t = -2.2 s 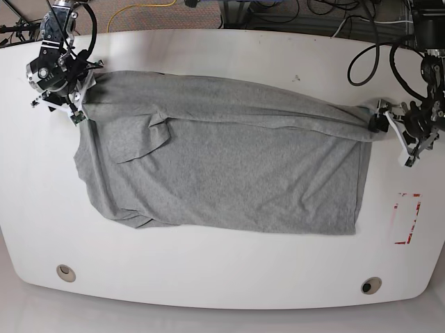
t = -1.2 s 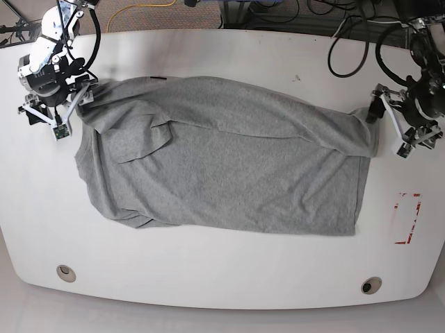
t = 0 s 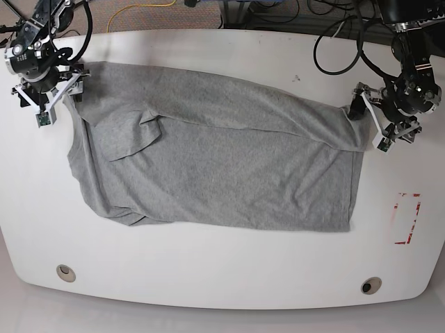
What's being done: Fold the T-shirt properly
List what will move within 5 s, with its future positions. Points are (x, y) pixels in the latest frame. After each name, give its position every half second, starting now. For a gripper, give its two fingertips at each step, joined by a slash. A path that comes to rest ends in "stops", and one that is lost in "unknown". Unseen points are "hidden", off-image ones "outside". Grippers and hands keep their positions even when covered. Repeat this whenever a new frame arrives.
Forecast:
grey T-shirt: (213, 148) (213, 148) (213, 148) (213, 148) (214, 148) (217, 148) (217, 140) (216, 131) (217, 124) stops
robot's left gripper: (381, 141)/(352, 125) (377, 144)/(347, 127) (366, 144)/(336, 129) (370, 133)/(341, 119) (370, 132)/(345, 121) (359, 126)/(354, 124) (362, 110)/(359, 107) (373, 94)/(370, 91) (380, 78)/(368, 68) (386, 82)/(362, 61) (412, 112)/(387, 93)
robot's right gripper: (76, 99)/(48, 104) (70, 101)/(43, 103) (76, 91)/(50, 91) (81, 84)/(56, 83) (87, 84)/(62, 83) (84, 84)/(78, 83) (82, 80)/(76, 81) (70, 66)/(64, 67) (77, 62)/(71, 64) (86, 60)/(63, 68) (84, 74)/(49, 84)

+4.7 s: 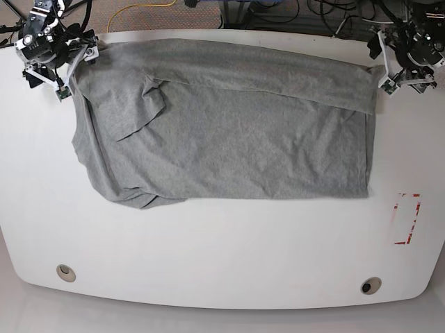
robot's left gripper: (396, 85)/(373, 65) (418, 130)/(392, 112) (417, 177)/(388, 165) (401, 192)/(372, 179) (404, 184)/(376, 171) (405, 186)/(376, 173) (399, 195)/(371, 188) (383, 193)/(353, 192) (375, 189)/(346, 188) (350, 190)/(349, 190) (360, 196)/(359, 195)
robot's right gripper: (90, 63)/(56, 77) (83, 94)/(47, 102) (87, 155)/(53, 159) (102, 202)/(74, 201) (108, 196)/(86, 193) (116, 194)/(99, 192) (113, 191)/(108, 190) (113, 190)/(108, 190) (110, 187)/(104, 186) (109, 187)/(108, 187) (92, 196)/(90, 196)

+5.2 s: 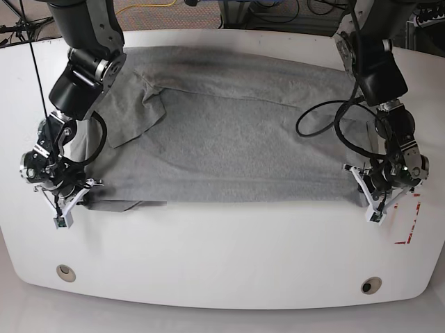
grey T-shirt: (219, 130) (219, 126) (218, 115) (222, 105) (224, 93) (225, 86) (222, 87) (218, 89) (216, 90) (216, 93) (217, 108)
robot's left gripper: (363, 196)/(362, 195) (368, 191)/(367, 191) (370, 183)/(370, 182) (374, 167)/(373, 167) (379, 138)/(378, 137) (406, 137)/(382, 122) (415, 169)/(384, 153) (396, 156)/(365, 140) (379, 131)/(350, 116) (361, 121)/(350, 115) (367, 115)/(356, 108)
robot's right gripper: (85, 201)/(83, 201) (66, 194)/(64, 194) (50, 158)/(48, 158) (58, 125)/(56, 126) (70, 102)/(68, 102) (80, 91)/(53, 98) (64, 118)/(39, 117) (78, 110)/(53, 109) (79, 105)/(54, 104) (79, 106)/(76, 106) (90, 100)/(86, 100)

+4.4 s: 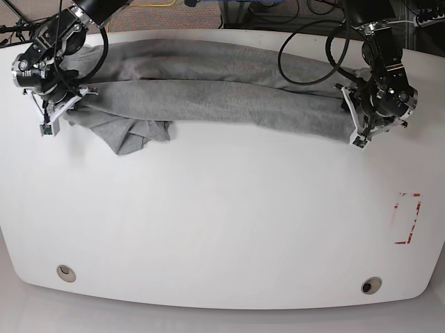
grey T-shirt: (216, 90) (217, 105) (219, 120) (218, 129) (215, 127) (213, 127) (212, 126) (212, 127) (211, 129) (212, 127) (217, 125)
robot's left gripper: (363, 124)/(348, 116) (367, 115)/(357, 109) (364, 132)/(351, 125) (363, 144)/(350, 138) (365, 145)/(352, 139) (366, 144)/(353, 138) (366, 144)/(353, 138) (366, 144)/(353, 138) (366, 144)/(353, 138) (361, 145)/(349, 138) (360, 145)/(347, 138)
robot's right gripper: (74, 110)/(71, 110) (92, 97)/(88, 97) (93, 127)/(89, 127) (91, 144)/(86, 144) (92, 171)/(63, 172) (139, 192)/(110, 198) (141, 186)/(115, 192) (131, 186)/(129, 187) (105, 209)/(103, 210) (85, 184)/(82, 184) (91, 156)/(88, 156)

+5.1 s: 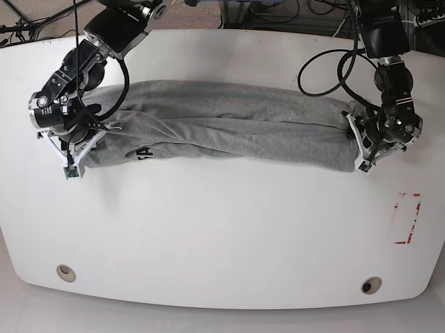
grey T-shirt: (218, 124) (218, 123) (218, 122) (224, 119) (222, 119) (221, 120) (222, 119) (225, 119) stops
robot's left gripper: (360, 144)/(347, 137) (361, 142)/(349, 135) (366, 140)/(354, 133) (367, 152)/(354, 143) (356, 142)/(342, 134) (354, 142)/(341, 135) (359, 146)/(345, 138) (384, 161)/(357, 151) (389, 136)/(363, 134) (379, 127)/(355, 125) (352, 127)/(346, 126)
robot's right gripper: (92, 149)/(90, 149) (96, 125)/(88, 126) (88, 124)/(57, 127) (93, 141)/(85, 142) (96, 133)/(91, 133) (69, 128)/(65, 129) (66, 140)/(61, 140) (94, 145)/(90, 146) (94, 142)/(89, 143) (94, 141)/(89, 142) (98, 140)/(93, 141)

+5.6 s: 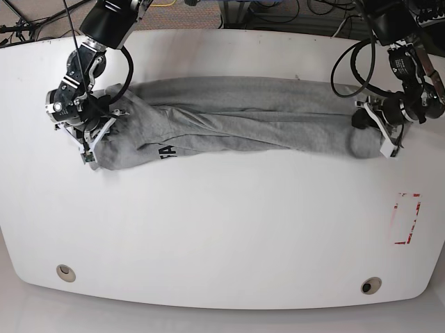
grey T-shirt: (234, 119) (220, 121) (206, 124) (197, 125) (196, 124) (196, 123) (193, 123) (190, 123) stops
robot's left gripper: (358, 133)/(356, 133) (341, 151)/(338, 149) (271, 136)/(269, 134) (254, 134)/(252, 131) (251, 146)/(245, 138) (225, 163)/(203, 135) (279, 174)/(255, 151) (291, 151)/(279, 140) (362, 146)/(350, 139) (386, 148)/(374, 142) (383, 143)/(372, 137)
robot's right gripper: (106, 133)/(101, 134) (109, 132)/(104, 132) (109, 130)/(105, 131) (110, 130)/(105, 131) (110, 130)/(105, 131) (110, 130)/(105, 131) (106, 132)/(101, 133) (98, 147)/(83, 149) (166, 156)/(131, 167) (212, 143)/(188, 158) (223, 137)/(209, 146)

